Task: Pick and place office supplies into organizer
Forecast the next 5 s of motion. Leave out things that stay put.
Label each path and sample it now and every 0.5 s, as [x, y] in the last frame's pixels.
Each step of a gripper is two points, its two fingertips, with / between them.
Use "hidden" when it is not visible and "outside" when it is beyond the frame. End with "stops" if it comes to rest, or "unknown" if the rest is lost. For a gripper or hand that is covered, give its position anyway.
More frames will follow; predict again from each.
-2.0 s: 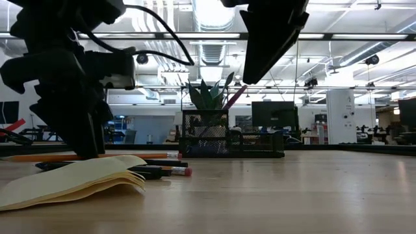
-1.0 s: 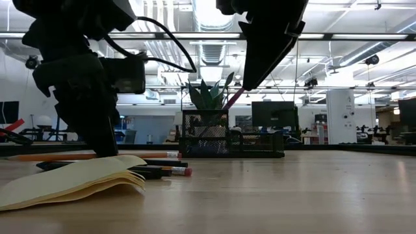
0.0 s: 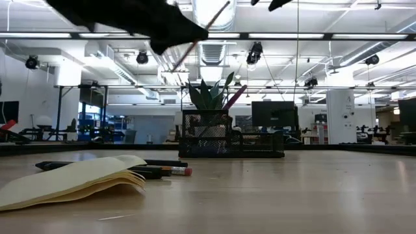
orange pencil: [201, 36] [206, 67] [211, 98] [214, 117] stops
black pen: [133, 163] [133, 163] [133, 163] [133, 163] [133, 163] [134, 163] [138, 163] [160, 142] [211, 66] [219, 91] [210, 120]
robot's left gripper: [204, 34]/[205, 33] [217, 66]/[218, 65] [216, 96]/[216, 95] [188, 87]/[188, 82] [137, 115]/[127, 113] [132, 157]/[120, 158] [140, 175]/[131, 178] [159, 153]/[158, 154] [208, 58]/[209, 58] [220, 88]/[220, 88] [200, 103]/[202, 103]
robot's right gripper: [252, 5]/[267, 10] [256, 14]/[270, 15] [257, 29]/[270, 28] [258, 34]/[269, 32] [262, 49]/[272, 47] [266, 60]/[275, 58] [265, 60]/[274, 58] [268, 65]/[277, 63] [267, 54]/[278, 53] stops

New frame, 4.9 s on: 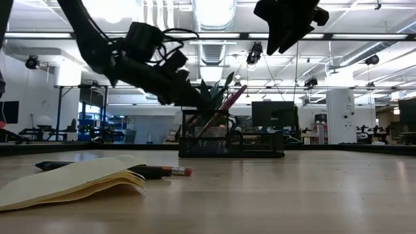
orange pencil: [118, 168] [118, 168] [118, 168] [118, 168] [118, 168] [118, 168] [118, 168] [118, 168] [123, 167] [134, 164] [144, 164]
robot's left gripper: [204, 100]/[205, 100] [179, 97]/[179, 94] [85, 133]/[71, 130] [49, 146]/[46, 146] [56, 150]/[55, 150] [50, 149]/[50, 149] [53, 151]/[53, 151] [54, 155]/[52, 155] [53, 164]/[49, 165] [52, 187]/[51, 187] [59, 189]/[59, 189]
robot's right gripper: [269, 54]/[279, 53] [260, 65]/[262, 66] [255, 69]/[257, 73] [249, 85]/[249, 88] [246, 95]/[248, 97] [246, 94]/[247, 97] [243, 93]/[245, 96] [242, 92]/[244, 95] [242, 92]/[244, 95] [239, 88]/[241, 91] [261, 115]/[255, 118]

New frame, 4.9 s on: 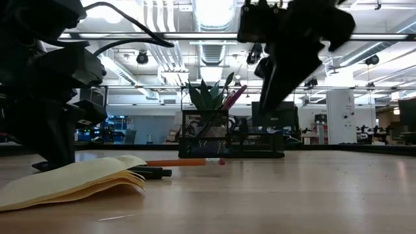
orange pencil: [143, 164] [148, 164] [148, 164] [158, 147] [181, 106] [205, 64] [219, 53] [218, 88] [214, 112] [214, 116] [214, 116]
robot's left gripper: [59, 189]/[59, 189] [66, 186]/[66, 186] [69, 185]/[69, 185] [71, 183]/[71, 183] [82, 167]/[81, 167] [112, 29]/[105, 17] outside outside outside [101, 16]/[92, 4] [40, 146]/[31, 145]
robot's right gripper: [266, 111]/[261, 113] [240, 127]/[235, 130] [223, 175]/[220, 171] [221, 177]/[221, 171] [227, 192]/[227, 192] [236, 89]/[236, 88] [256, 39]/[255, 39] [241, 63]/[240, 63] [238, 83]/[236, 82] [235, 64]/[219, 53] [240, 73]/[229, 70]

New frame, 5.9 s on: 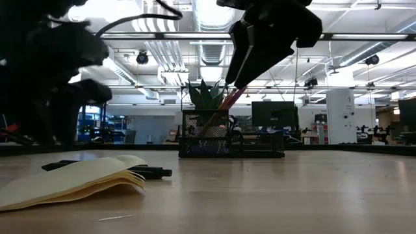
black pen: [106, 166] [108, 165] [130, 143] [166, 106] [174, 99] [182, 91] [186, 90] [187, 92] [196, 89] [219, 92] [216, 100]
robot's left gripper: [69, 146]/[55, 147] [68, 174]/[56, 177] [91, 170]/[89, 170] [133, 112]/[133, 112] [149, 101]/[149, 101] [158, 93]/[158, 93] [159, 98]/[159, 98] [159, 98]/[159, 98] [161, 80]/[158, 79] [146, 77]/[146, 74] [157, 82]/[159, 79]
robot's right gripper: [236, 88]/[228, 83] [235, 88]/[227, 83] [232, 87]/[225, 82] [230, 86]/[223, 84] [210, 81]/[209, 79] [214, 92]/[213, 90] [213, 92]/[212, 90] [213, 94]/[213, 93] [216, 92]/[216, 91] [242, 82]/[241, 81] [231, 88]/[230, 87]

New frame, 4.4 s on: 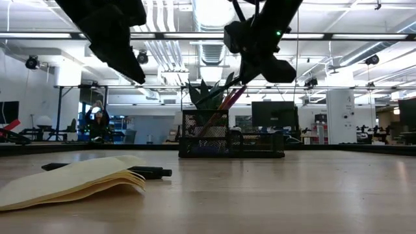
black pen: [220, 90] [217, 98] [211, 108] [205, 118] stops
black pen: [107, 170] [107, 170] [107, 170] [107, 170] [107, 170] [107, 170] [123, 166] [140, 161] [157, 157] [175, 153] [188, 150]
robot's left gripper: [144, 78]/[143, 75] [155, 82]/[157, 79] [157, 75]/[159, 71] [117, 102]/[104, 92] [36, 145]/[8, 140] [56, 158]/[42, 158] [47, 189]/[42, 190] [80, 185]/[79, 185] [114, 177]/[113, 178] [133, 169]/[133, 169] [148, 161]/[148, 161]
robot's right gripper: [242, 83]/[241, 82] [233, 85]/[232, 84] [216, 93]/[211, 89] [222, 78]/[217, 69] [237, 102]/[235, 104] [223, 98]/[224, 101] [212, 93]/[214, 96] [222, 113]/[221, 116] [232, 124]/[227, 125] [227, 142]/[224, 140] [230, 155]/[228, 152]

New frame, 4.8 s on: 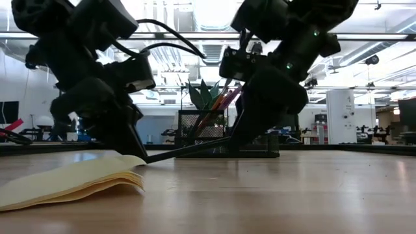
black pen: [185, 151] [192, 150] [203, 148] [213, 116] [212, 113] [210, 109] [208, 114] [205, 118] stops
robot's left gripper: [145, 162]/[145, 162] [154, 158]/[154, 158] [170, 138]/[170, 138] [125, 115]/[123, 114] [124, 101]/[123, 99] [127, 103]/[126, 101] [130, 100]/[130, 98] [129, 100]/[128, 97] [91, 138]/[83, 127] [46, 153]/[23, 134] [42, 170]/[14, 157]
robot's right gripper: [227, 151]/[226, 148] [225, 152]/[224, 150] [226, 152]/[226, 152] [236, 115]/[236, 114] [244, 75]/[244, 74] [235, 88]/[234, 87] [215, 84]/[209, 80] [228, 60]/[224, 64] [228, 99]/[217, 100] [157, 77]/[146, 81] [55, 169]/[67, 157]

